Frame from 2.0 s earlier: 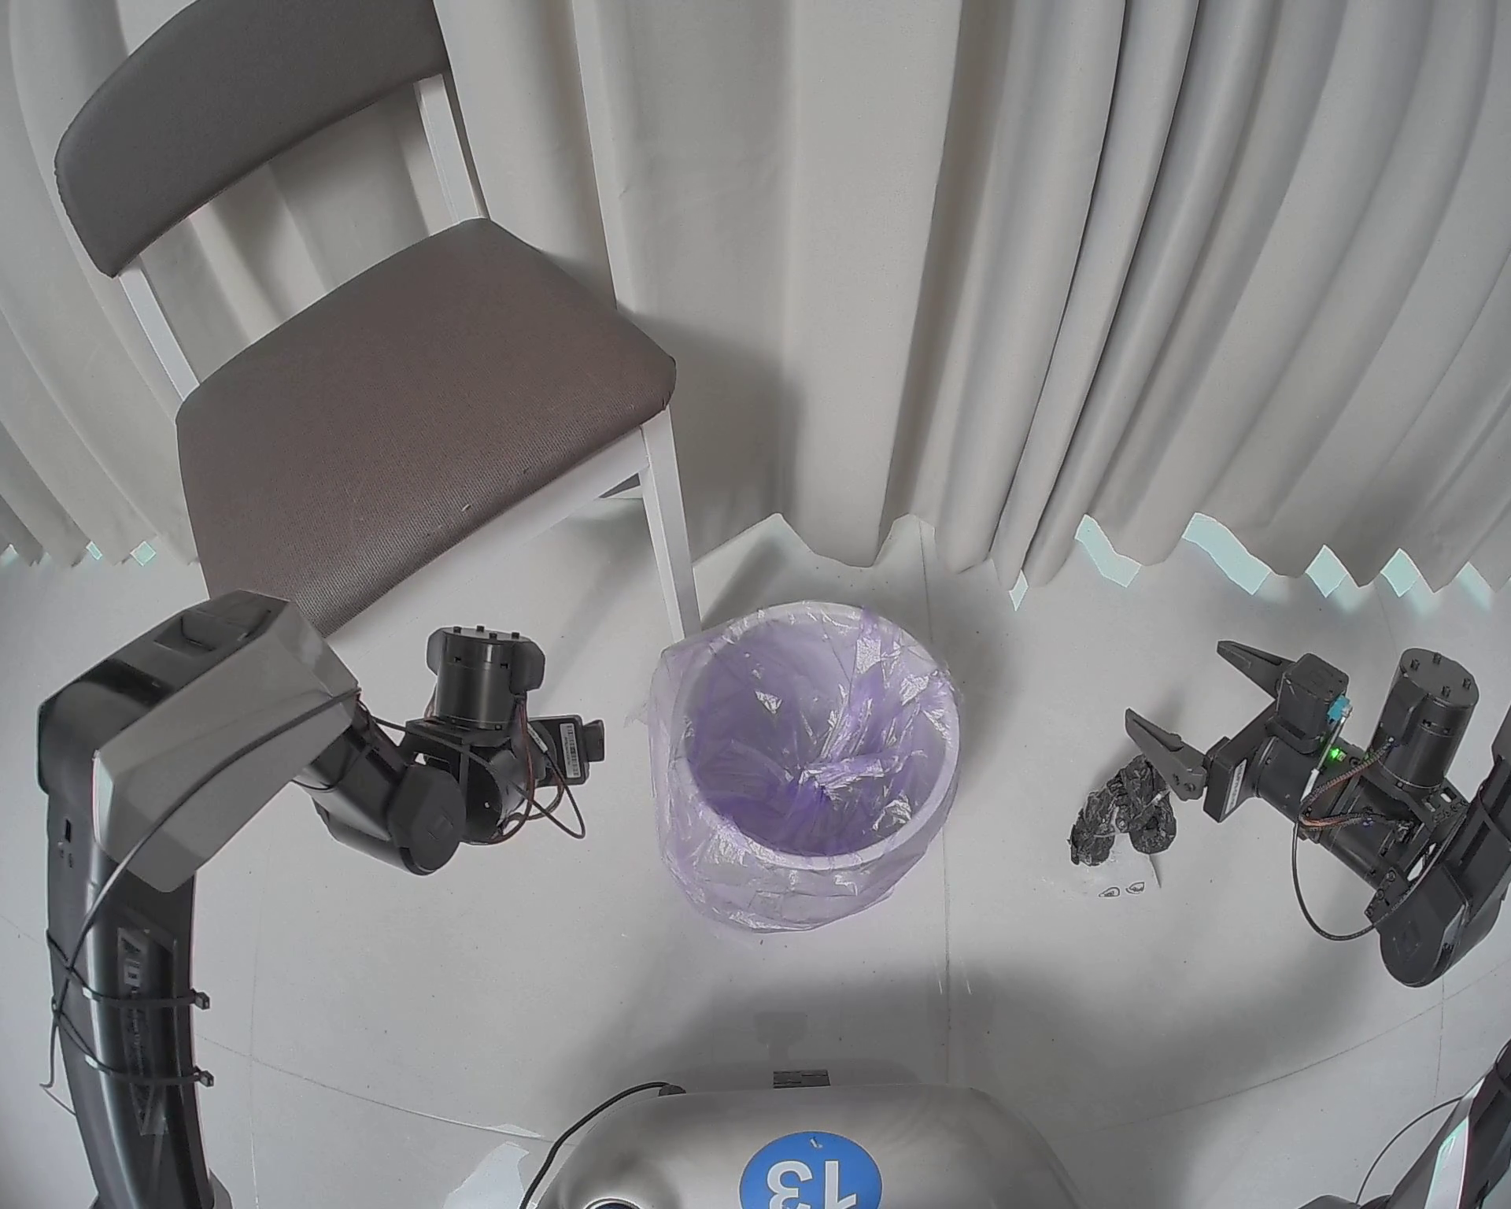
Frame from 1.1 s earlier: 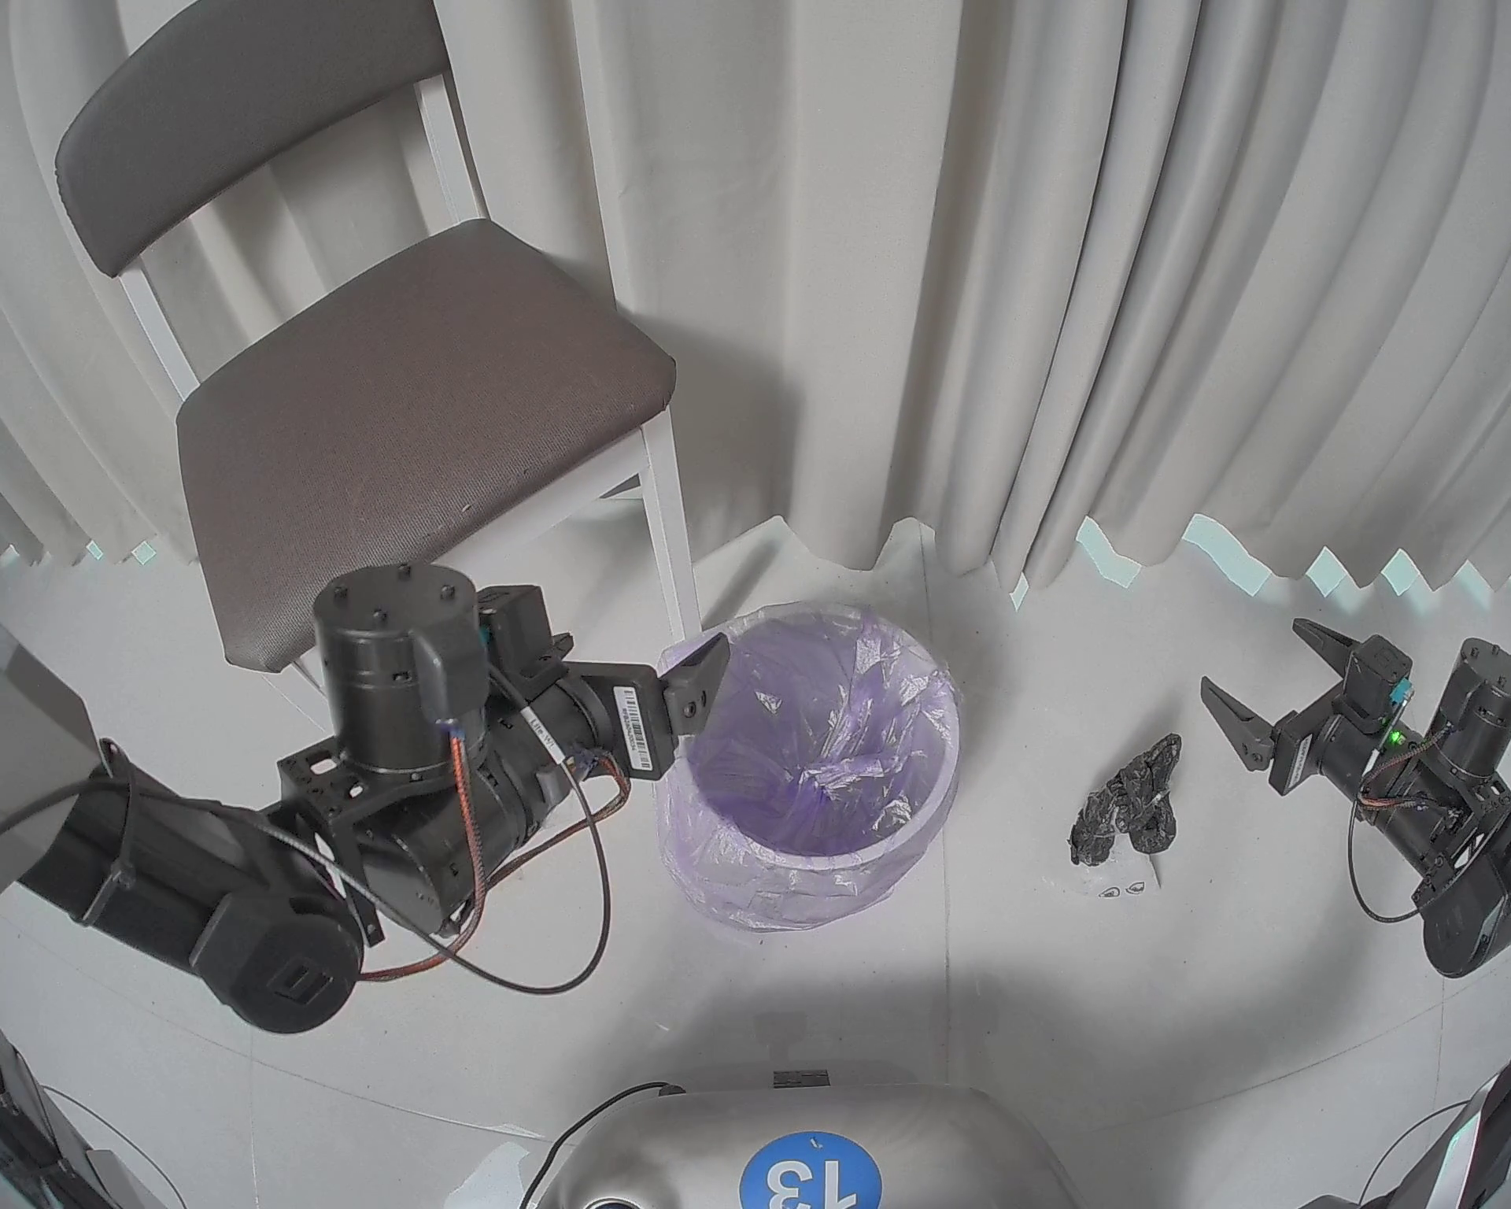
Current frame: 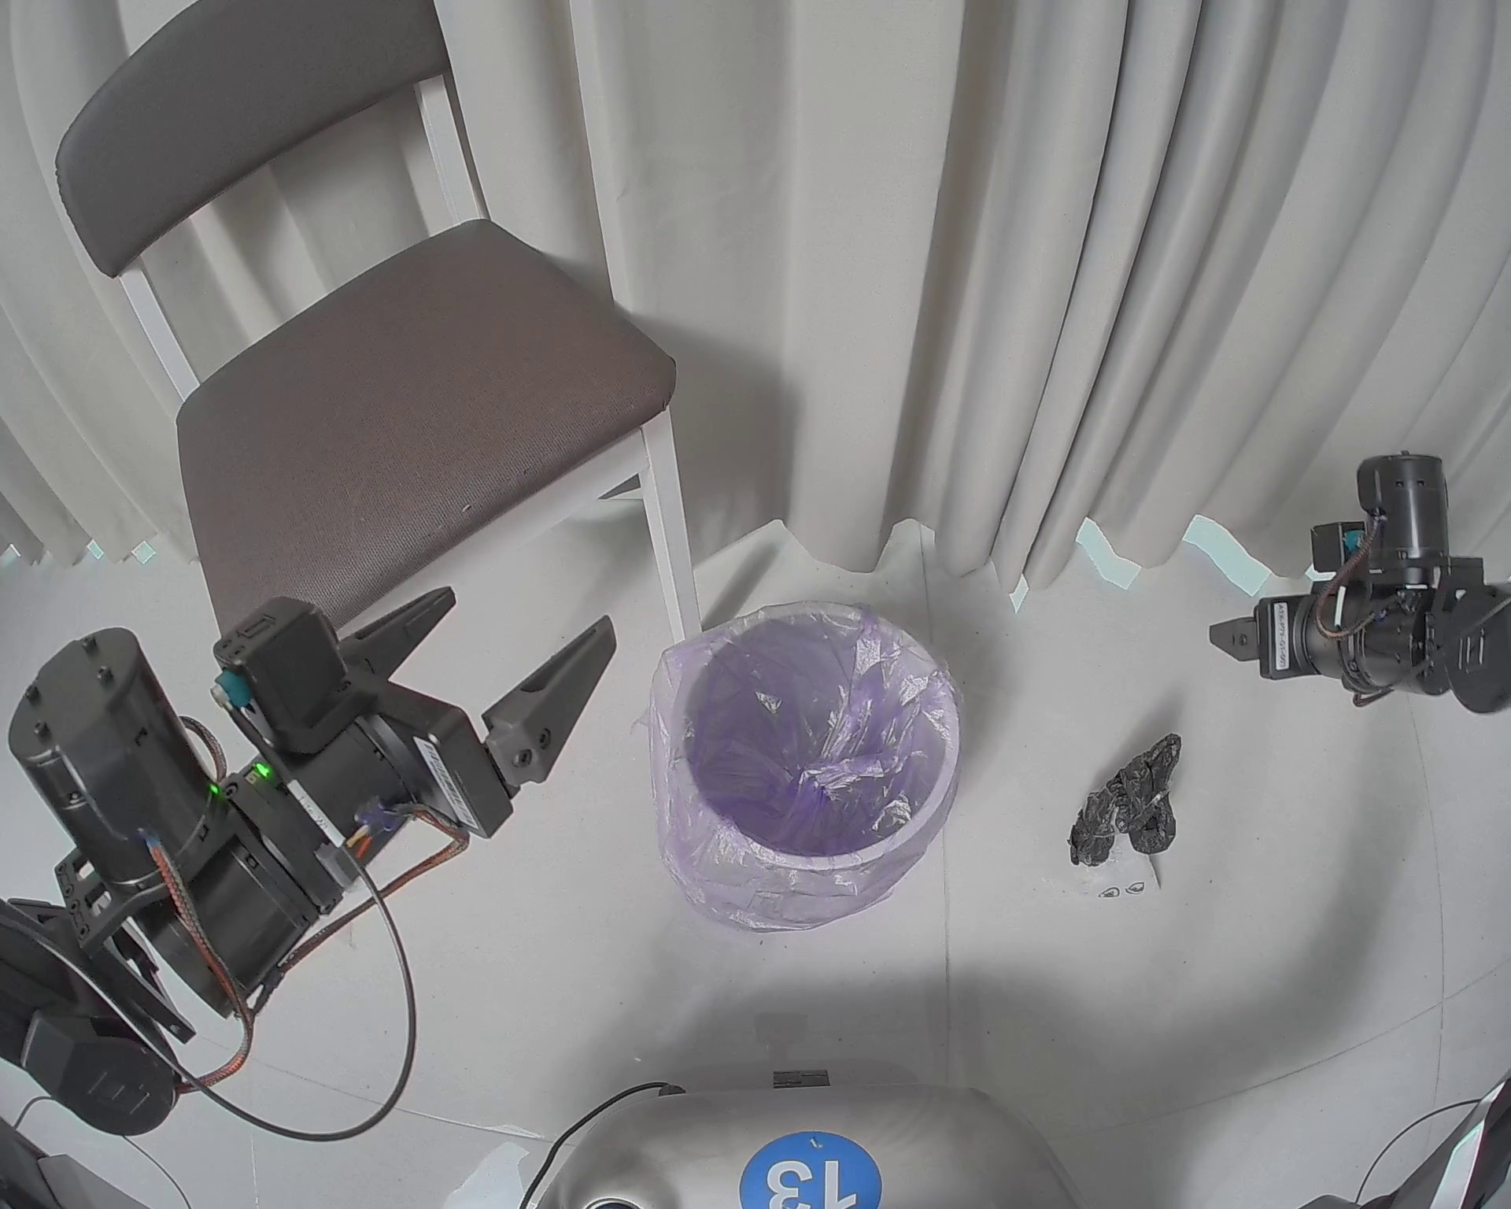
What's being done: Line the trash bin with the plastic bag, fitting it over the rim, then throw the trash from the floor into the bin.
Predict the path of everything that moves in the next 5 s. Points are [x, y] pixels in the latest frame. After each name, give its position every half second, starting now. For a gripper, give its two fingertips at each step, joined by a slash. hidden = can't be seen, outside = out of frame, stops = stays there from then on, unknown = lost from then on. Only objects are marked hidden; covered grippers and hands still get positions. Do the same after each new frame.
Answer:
crumpled black plastic wrapper with white label: [1126, 817] [1126, 817] [1126, 817] [1126, 817] [1126, 817] [1126, 817] [1122, 823] [1119, 826] [1144, 786] [1163, 712] [1088, 611]
robot's left gripper: [449, 598]/[604, 639] [404, 554]/[559, 593] [392, 549]/[548, 593] [380, 549]/[538, 601] [406, 579]/[568, 643] [409, 582]/[572, 647] [413, 586]/[575, 651] [413, 594]/[577, 667] [421, 605]/[592, 700] [390, 576]/[566, 685] [327, 539]/[500, 642]
robot's right gripper: [1208, 631]/[1303, 624] [1143, 702]/[1231, 709] [1115, 755]/[1195, 768] [1112, 766]/[1181, 793] [1105, 763]/[1170, 795] [1100, 785]/[1166, 817] [1129, 801]/[1136, 805] [1128, 807]/[1132, 808] [1140, 799]/[1144, 800] [1178, 687]/[1183, 687] [1124, 574]/[1128, 572]

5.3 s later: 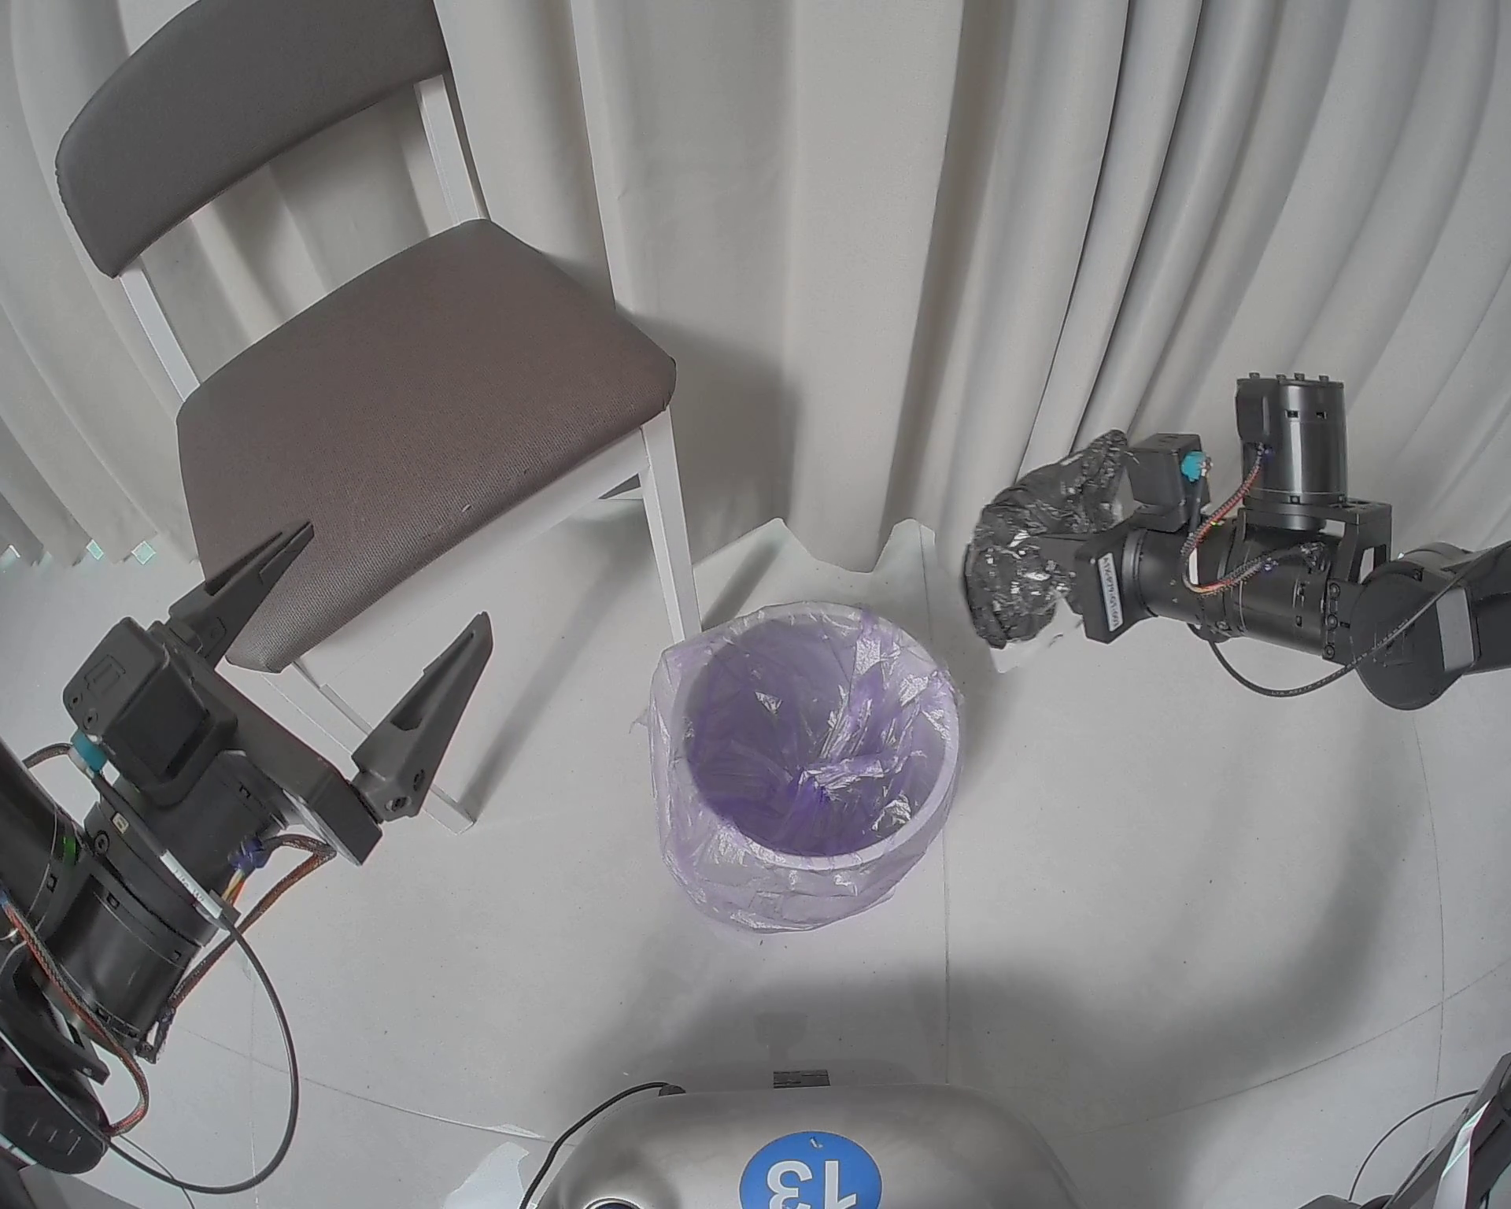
crumpled black plastic wrapper with white label: [1043, 550] [890, 609] [798, 677] [798, 739] [789, 760] [812, 713] [824, 686] [822, 695] [810, 728] [798, 761] [793, 774]
robot's left gripper: [314, 539]/[486, 641] [303, 531]/[475, 633] [305, 538]/[476, 642] [317, 554]/[489, 664] [328, 564]/[498, 675] [336, 570]/[506, 682] [341, 571]/[511, 683] [346, 575]/[517, 692] [348, 587]/[518, 707] [375, 629]/[538, 746] [475, 779]/[606, 879]
robot's right gripper: [1021, 548]/[1026, 545] [873, 613]/[877, 608] [781, 706]/[785, 701] [795, 747]/[799, 743] [787, 766]/[790, 762] [815, 710]/[819, 706] [826, 684]/[830, 679] [798, 736]/[873, 646] [808, 724]/[886, 633] [901, 662]/[994, 577] [987, 746]/[1078, 674]

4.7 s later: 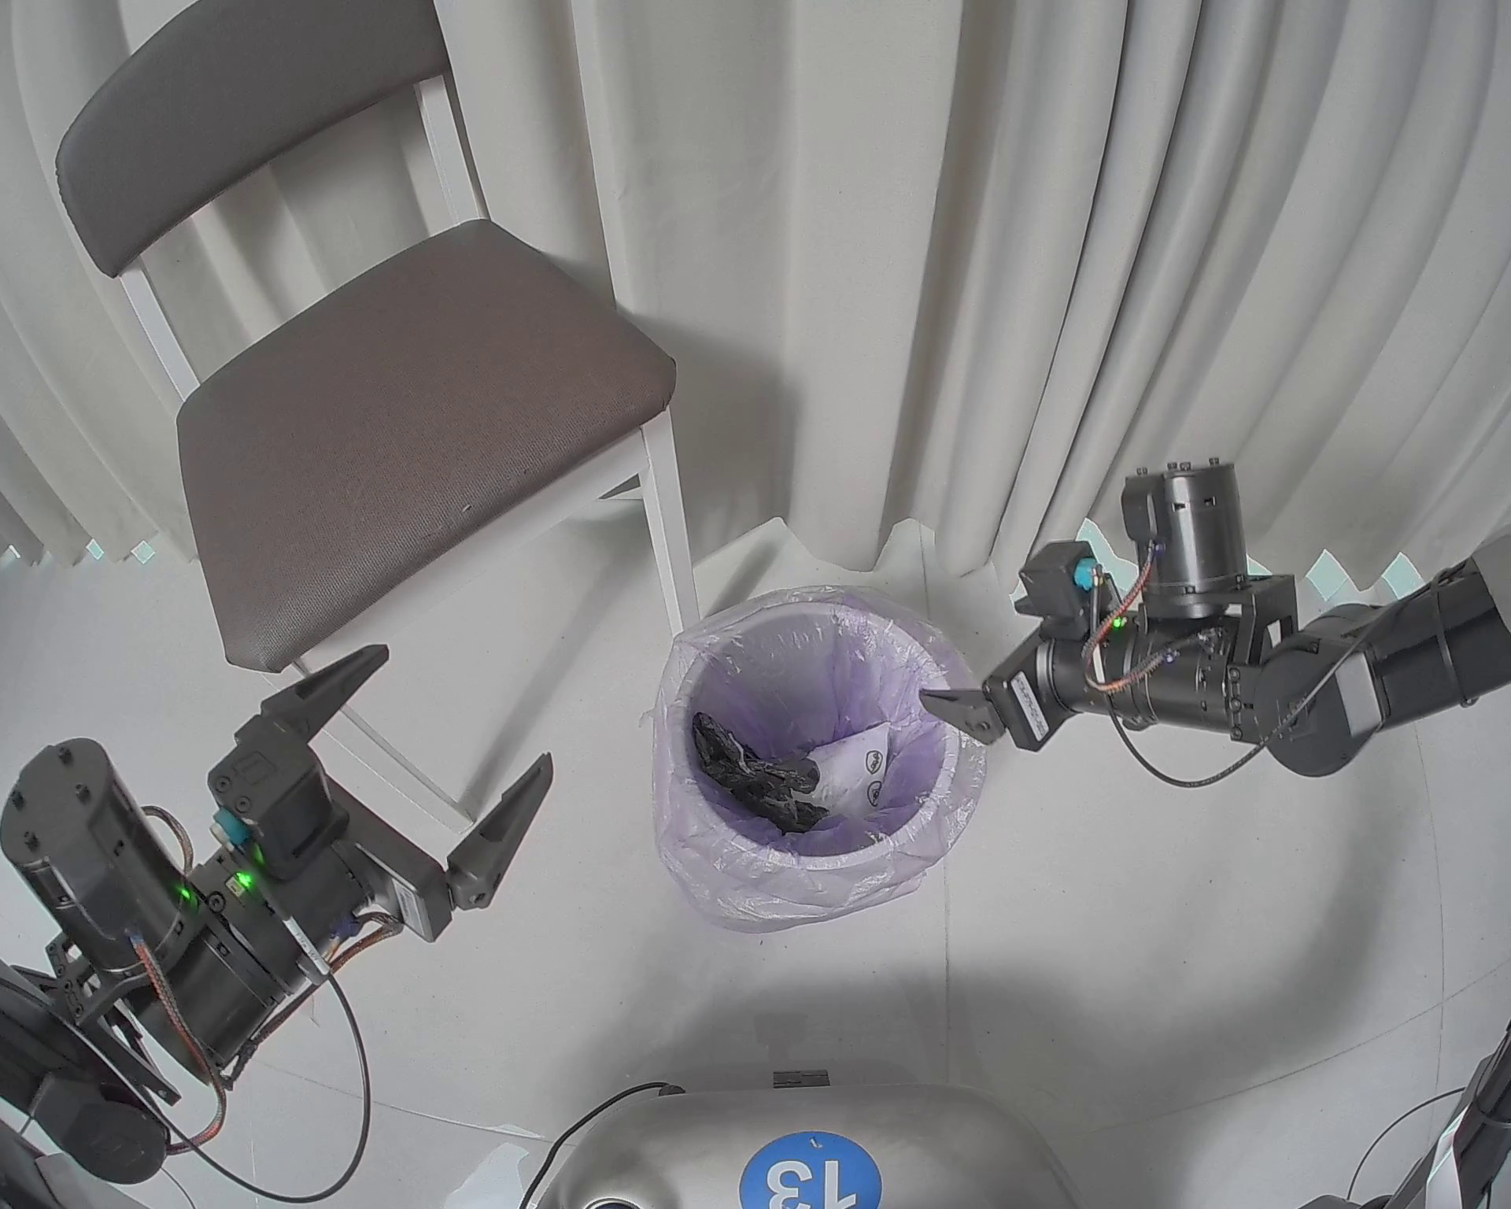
robot's left gripper: [400, 678]/[552, 788] [542, 824]/[658, 911] [639, 860]/[733, 927] [649, 819]/[740, 872] [637, 864]/[727, 922] [582, 828]/[688, 887] [534, 750]/[653, 804] [501, 649]/[633, 702] [416, 549]/[562, 595] [224, 418]/[355, 424] [86, 345]/[201, 321]
robot's right gripper: [937, 713]/[1028, 631] [1015, 759]/[1106, 692] [1057, 751]/[1151, 696] [1077, 731]/[1172, 678] [1078, 735]/[1173, 680] [1079, 756]/[1172, 700] [1099, 697]/[1195, 661] [1148, 628]/[1248, 601] [1219, 516]/[1317, 504] [1267, 391]/[1360, 398] [1292, 332]/[1384, 349]

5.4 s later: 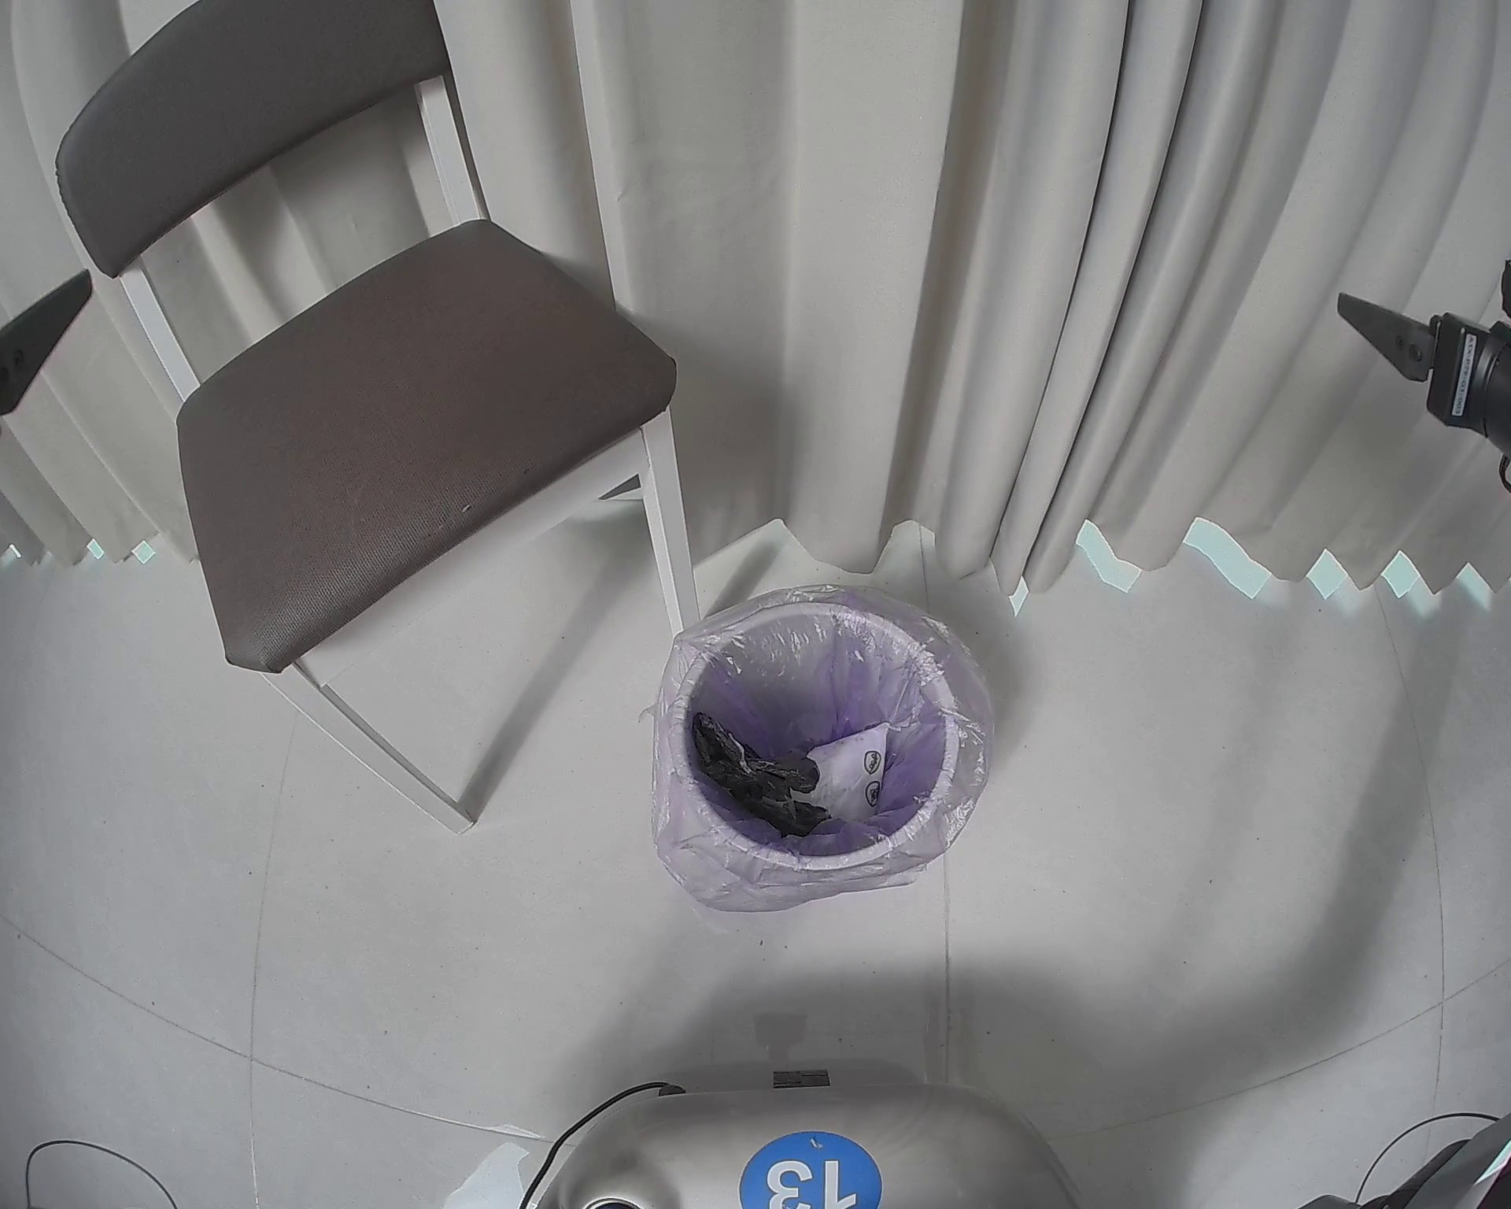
robot's left gripper: outside/[74, 286] outside outside outside outside outside outside outside outside outside outside
robot's right gripper: [1359, 289]/[1445, 318] [1490, 158]/outside outside stops

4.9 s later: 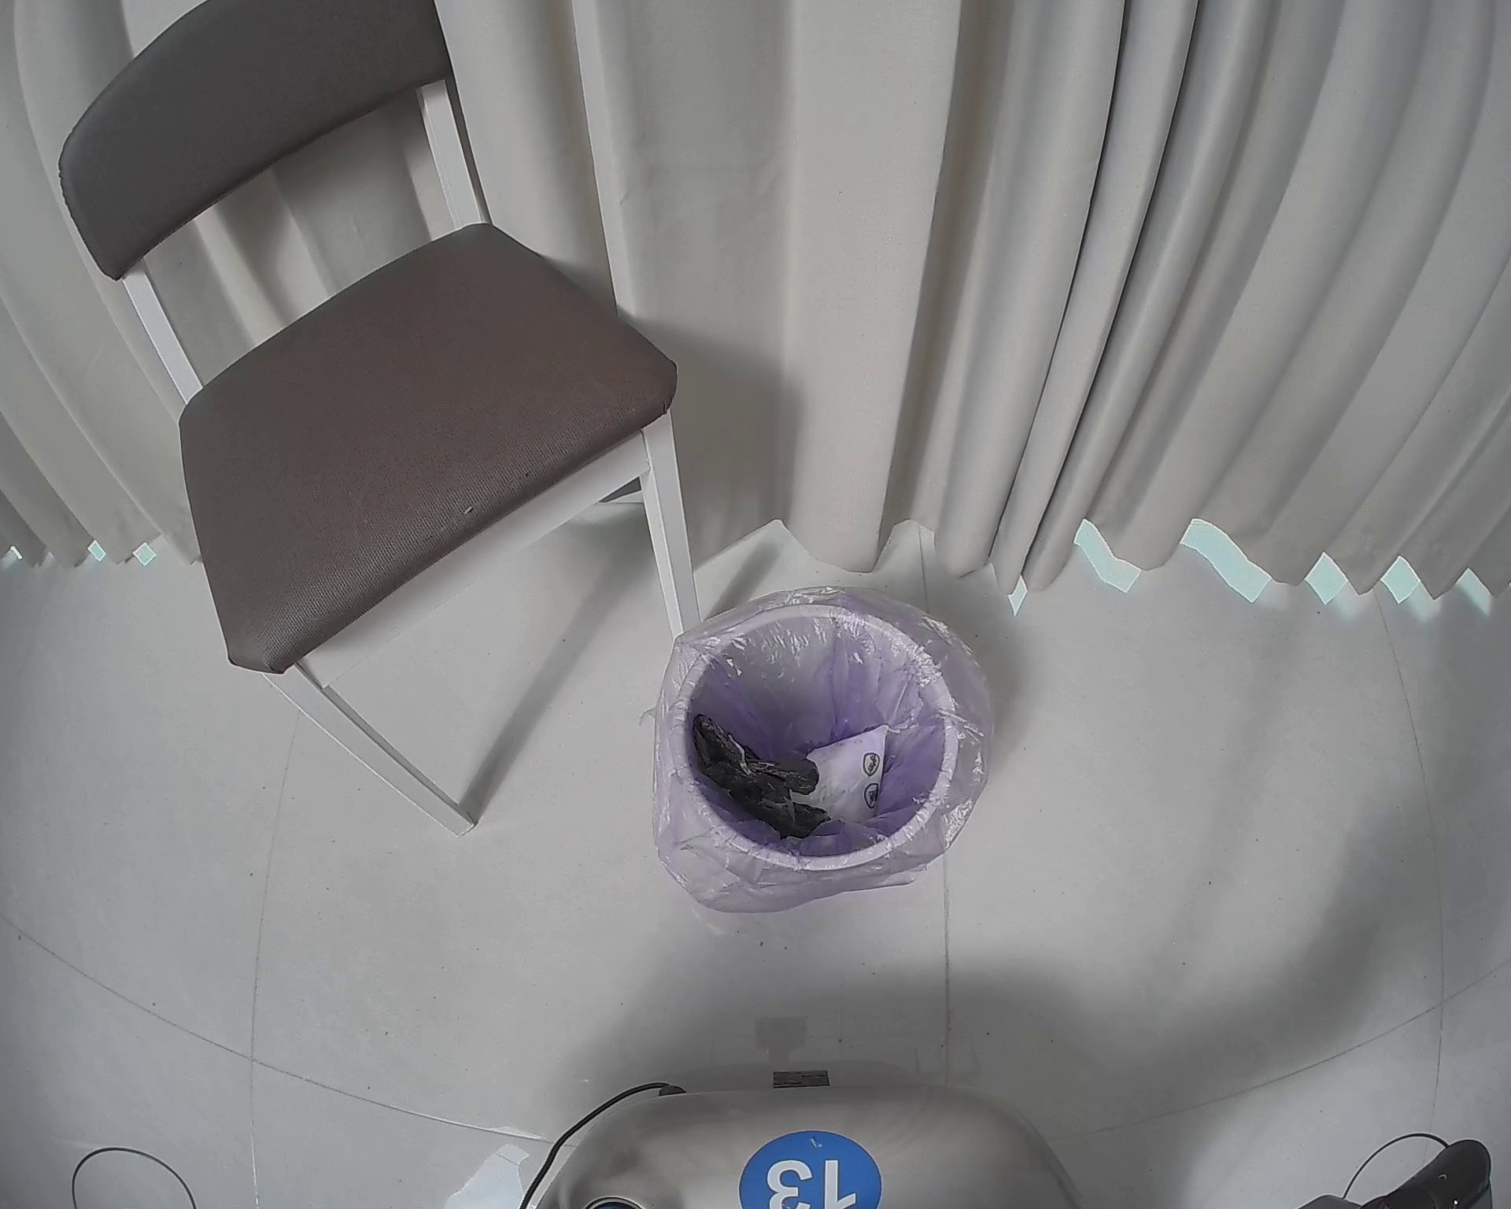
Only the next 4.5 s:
robot's left gripper: outside [5, 960]/[93, 993] [49, 996]/[147, 1035] [87, 1016]/[198, 1078] stops
robot's right gripper: outside outside outside outside outside outside [1445, 992]/outside [1409, 1031]/[1492, 963] stops

